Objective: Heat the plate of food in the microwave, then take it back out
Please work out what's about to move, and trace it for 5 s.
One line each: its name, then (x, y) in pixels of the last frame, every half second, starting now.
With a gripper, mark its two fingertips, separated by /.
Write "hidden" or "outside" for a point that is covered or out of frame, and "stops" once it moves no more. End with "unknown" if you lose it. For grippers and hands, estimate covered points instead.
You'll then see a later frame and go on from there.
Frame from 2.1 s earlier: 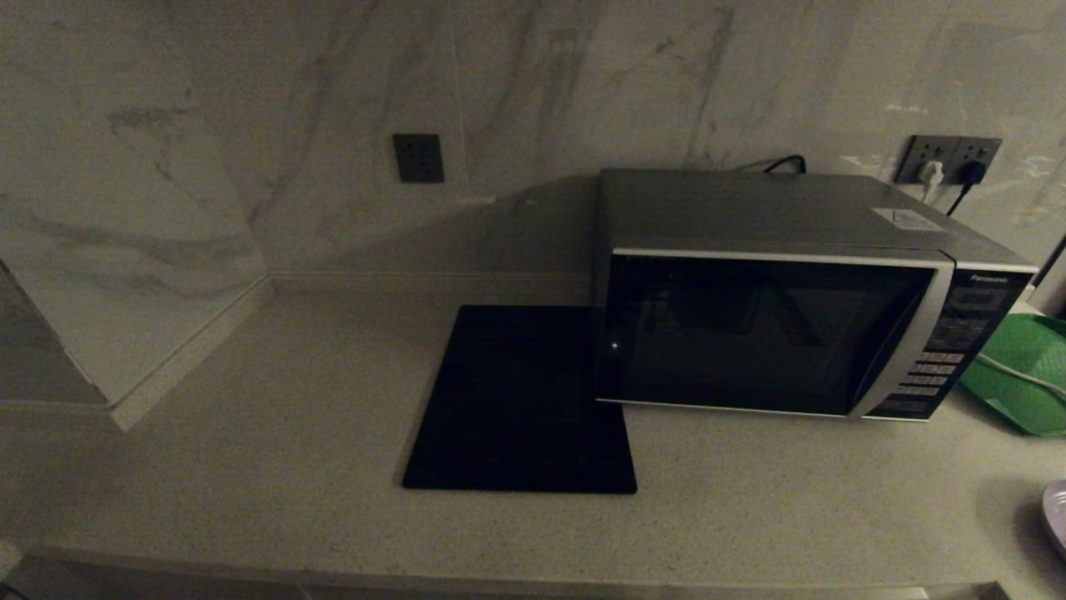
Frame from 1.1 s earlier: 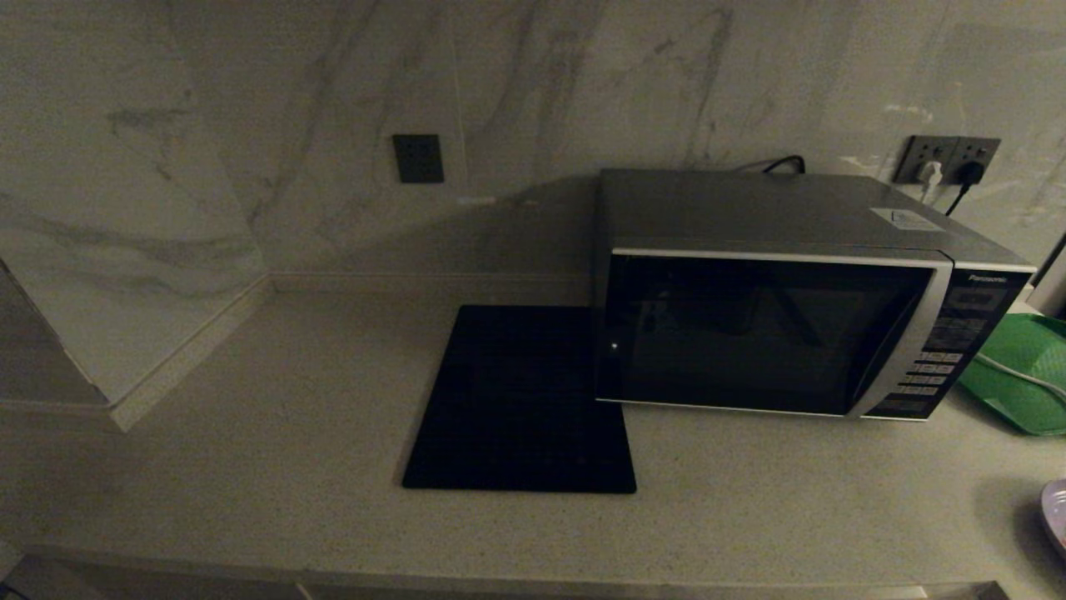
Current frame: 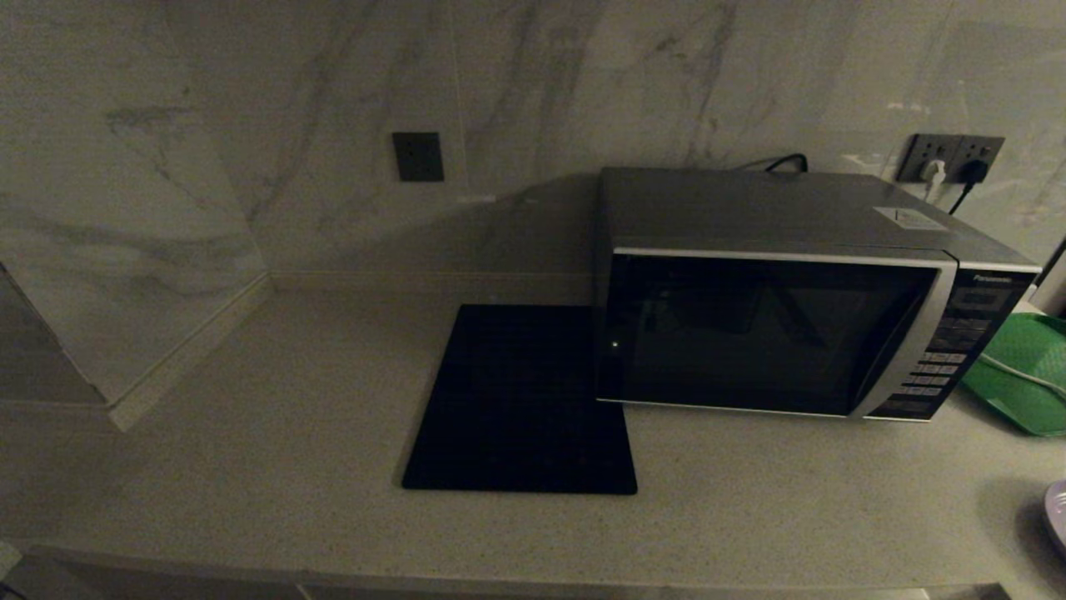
robot's right gripper: outside outside outside (955, 362)/(1059, 365) (878, 335)/(984, 352) (845, 348)/(944, 371) (842, 358)/(941, 381) (847, 357)/(942, 381) stops

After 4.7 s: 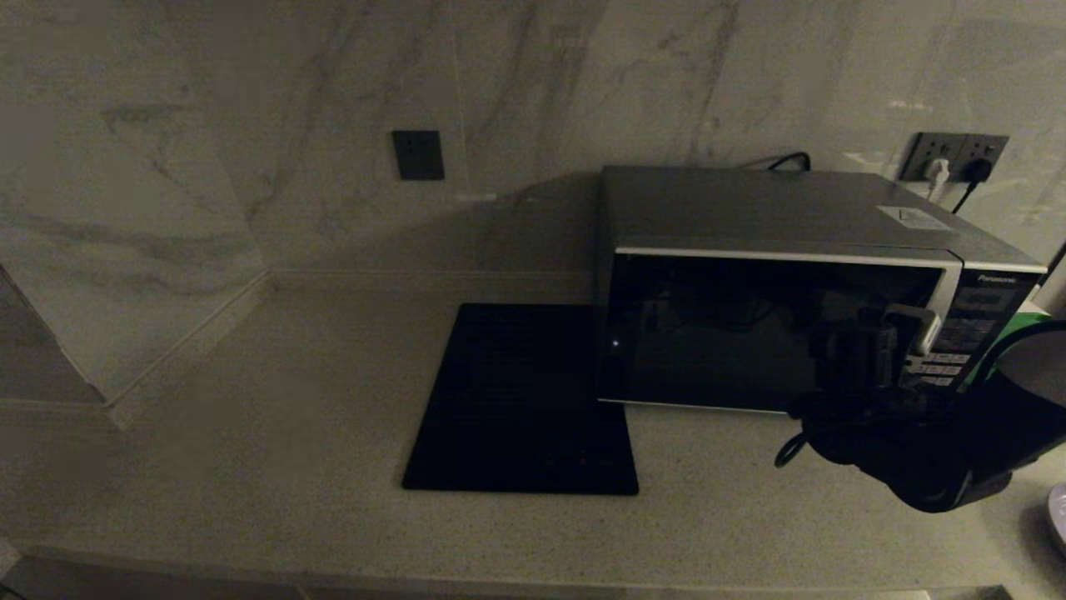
robot's right gripper: (853, 362)/(945, 388) (855, 359)/(948, 388) (866, 367)/(936, 390) (900, 379)/(905, 381) (895, 382)/(897, 383) (910, 386)/(912, 387) (973, 412)/(976, 413) (942, 371)/(945, 372) (929, 367)/(932, 368) (909, 374)/(911, 374) (879, 371)/(919, 384)

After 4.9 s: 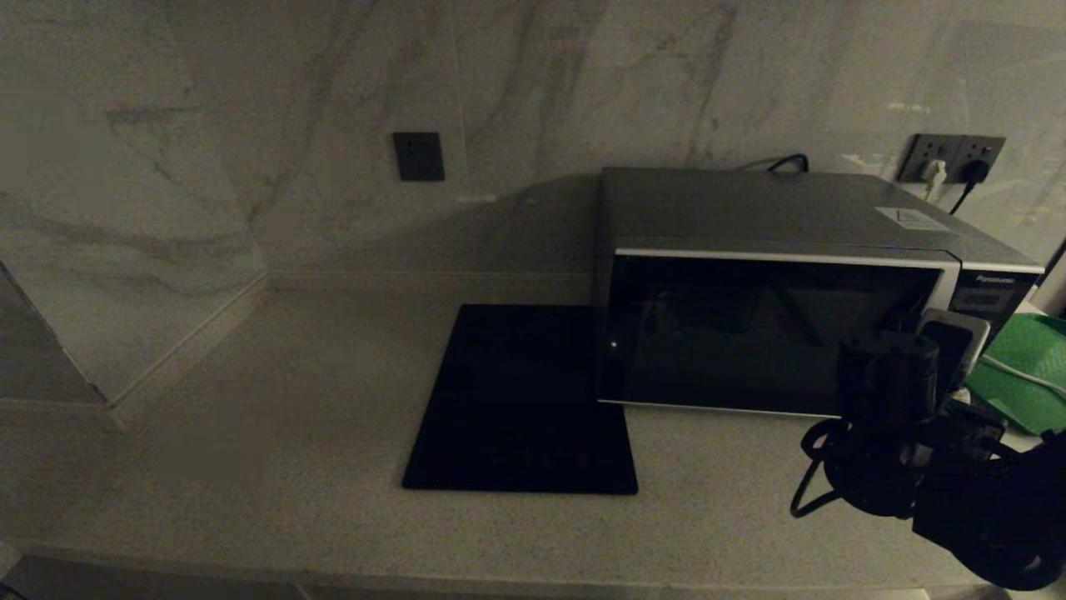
robot's right gripper: (885, 372)/(914, 381) (849, 358)/(925, 386) (819, 353)/(899, 388) (819, 338)/(896, 370) (827, 339)/(904, 372) (837, 350)/(920, 384) (842, 352)/(927, 387) (854, 356)/(938, 392) (861, 359)/(945, 395) (878, 368)/(924, 388) (882, 366)/(922, 384)

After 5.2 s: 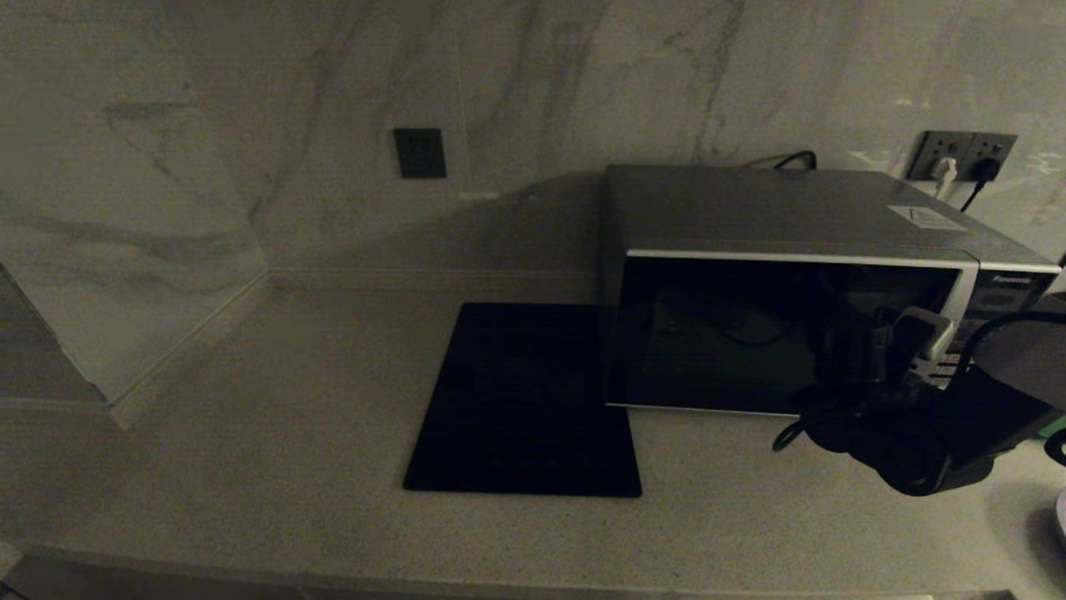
microwave door: (783, 335) (788, 338) (797, 345) (807, 352) (815, 359) (810, 360) stops
robot's right gripper: (888, 366)/(924, 382) (896, 366)/(932, 383) (902, 369)/(938, 387) (938, 379)/(952, 386) (943, 374)/(958, 381) (931, 382)/(949, 390) (915, 389)/(977, 415) (899, 390)/(1004, 431) (967, 308)/outside outside outside

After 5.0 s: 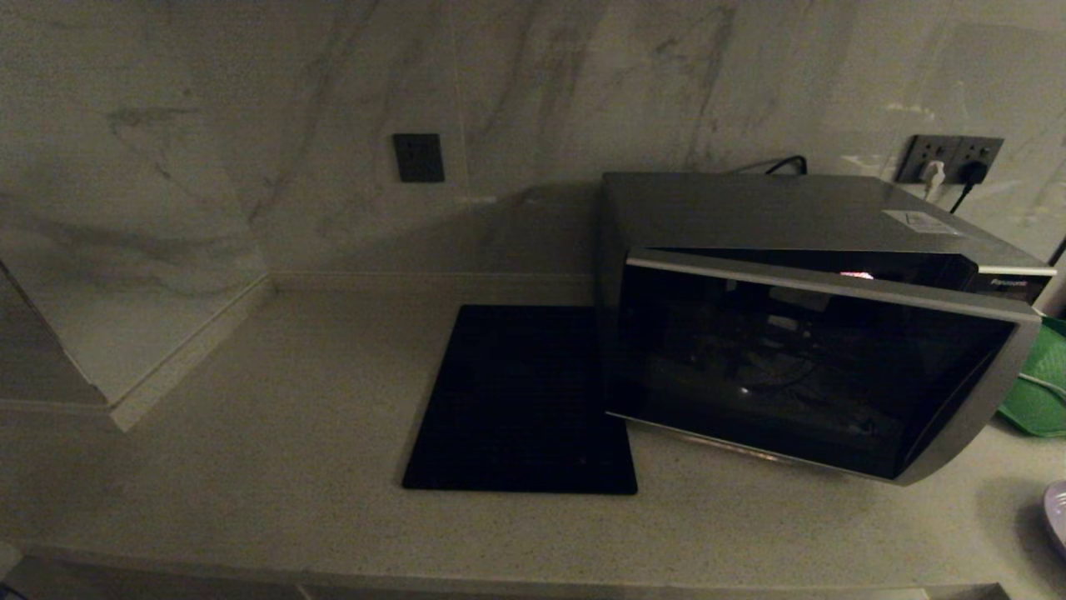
microwave door: (808, 365) (808, 365) (808, 365) (808, 365) (808, 365) (808, 365) (811, 370) (817, 378) (822, 387) (798, 411) (753, 445)
robot's right gripper: outside (1002, 101)/outside (937, 173)/outside (962, 203)/(1020, 220) (973, 230)/(976, 231) (938, 257)/(941, 257) (932, 273)/(934, 274) (931, 291)/(934, 292) (935, 303)/(938, 304) (942, 356)/(945, 356) (969, 406)/(973, 407)

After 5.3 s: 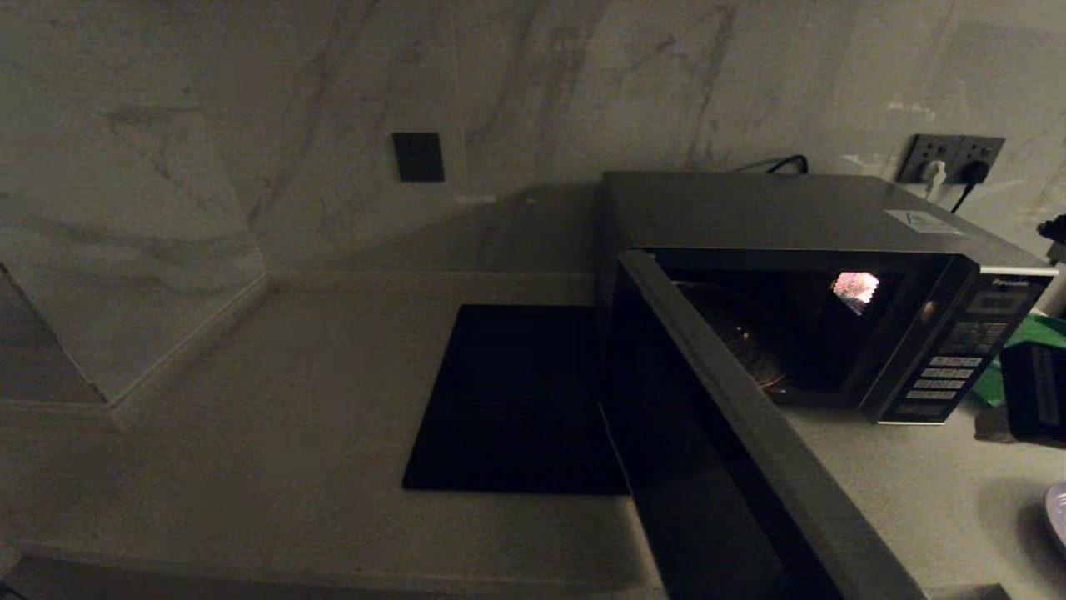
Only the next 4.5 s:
microwave door: (730, 463) (686, 462) (671, 463) (698, 465) stops
robot's right gripper: (952, 424)/(956, 424) (877, 513)/(881, 512) (857, 543)/(860, 542) (845, 545)/(848, 544) (809, 543)/(812, 542) (876, 431)/(880, 431) (1051, 387)/(1055, 389) outside outside outside

